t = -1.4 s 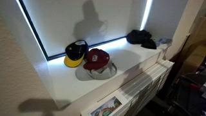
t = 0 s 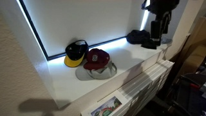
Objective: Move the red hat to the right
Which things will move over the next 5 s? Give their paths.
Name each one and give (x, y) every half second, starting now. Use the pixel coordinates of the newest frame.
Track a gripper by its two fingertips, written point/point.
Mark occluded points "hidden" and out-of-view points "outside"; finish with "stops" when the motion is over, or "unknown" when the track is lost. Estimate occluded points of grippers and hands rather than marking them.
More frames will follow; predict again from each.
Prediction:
gripper: (164, 34)/(158, 44) (143, 33)/(131, 39) (140, 30)/(127, 34) (123, 39)/(109, 40) (113, 48)/(100, 49) (110, 46)/(97, 45) (112, 49)/(100, 48) (113, 52)/(102, 52) (113, 54)/(102, 54) (114, 61)/(103, 60) (112, 61)/(104, 60)

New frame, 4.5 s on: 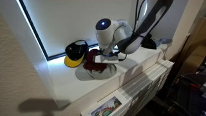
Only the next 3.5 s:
red cap: (97, 60) (99, 59) (100, 58) (104, 49) (112, 28) (132, 12) (153, 16) (156, 33)
grey cap: (96, 70) (98, 68) (100, 67) (102, 62) stops
gripper: (114, 60)/(103, 60) (112, 61)/(104, 60) (109, 59)/(106, 59) (108, 47)/(108, 47) (114, 26)/(114, 26) (133, 10)/(133, 10) (155, 7)/(154, 6) (155, 7)/(153, 6)

